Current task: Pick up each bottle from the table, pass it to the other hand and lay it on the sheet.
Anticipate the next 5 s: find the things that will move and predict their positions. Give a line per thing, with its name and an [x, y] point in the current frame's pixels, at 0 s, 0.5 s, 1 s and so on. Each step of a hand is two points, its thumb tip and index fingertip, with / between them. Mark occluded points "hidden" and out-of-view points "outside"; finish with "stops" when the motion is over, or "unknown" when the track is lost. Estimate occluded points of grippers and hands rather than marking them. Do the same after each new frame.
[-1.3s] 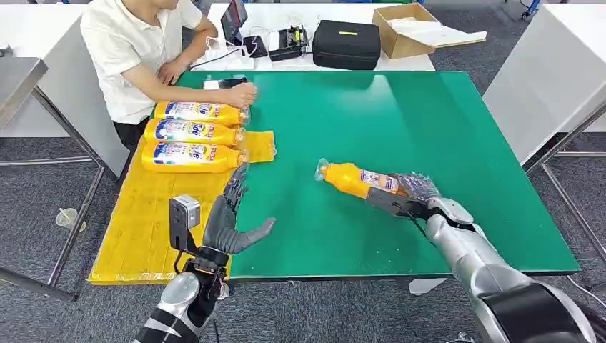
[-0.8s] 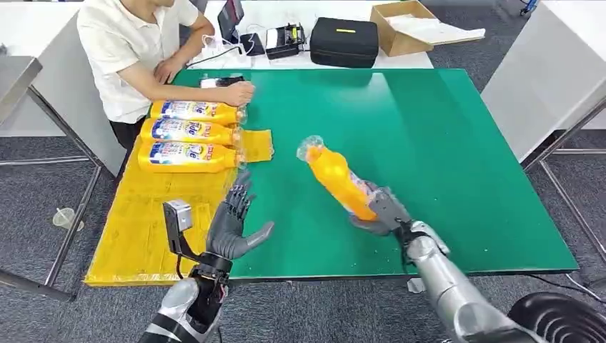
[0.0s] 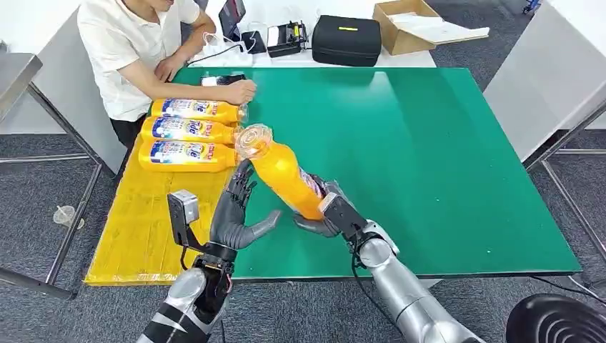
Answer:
orange detergent bottle: [288, 180] [262, 190] [252, 188] [251, 185] [237, 184] [219, 182] [203, 188] [197, 198] [197, 203] [200, 205] [206, 204]
left robot hand: [279, 212]/[249, 161] [278, 206]/[252, 152] [274, 195]/[247, 142] [275, 191]/[254, 153] [262, 192]/[243, 158] [245, 194]/[226, 162] [223, 205]/[204, 165] [215, 218]/[219, 177] [214, 223]/[223, 187] [215, 228]/[229, 188] [216, 233]/[236, 184]
right robot hand: [295, 220]/[311, 176] [276, 228]/[287, 182] [269, 227]/[277, 179] [265, 229]/[271, 173] [305, 214]/[318, 165] [356, 196]/[379, 158] [426, 195]/[457, 163] [419, 193]/[464, 166] [400, 189]/[458, 163] [393, 189]/[454, 161] [392, 189]/[453, 160]

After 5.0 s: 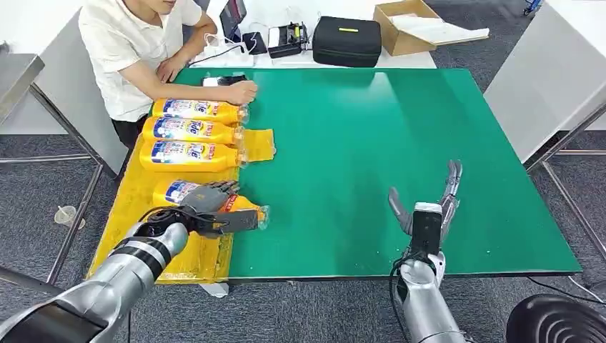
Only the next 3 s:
orange detergent bottle: [206, 204] [209, 209] [206, 214] [204, 218] stops
left robot hand: [216, 233]/[236, 184] [219, 238]/[243, 190] [214, 232]/[239, 182] [213, 228]/[241, 173] [223, 226]/[236, 166] [241, 226]/[226, 162] [256, 226]/[219, 159]
right robot hand: [392, 189]/[453, 160] [389, 188]/[448, 159] [386, 185]/[447, 155] [383, 185]/[442, 154] [383, 190]/[439, 156] [387, 198]/[437, 162] [390, 204]/[437, 167]

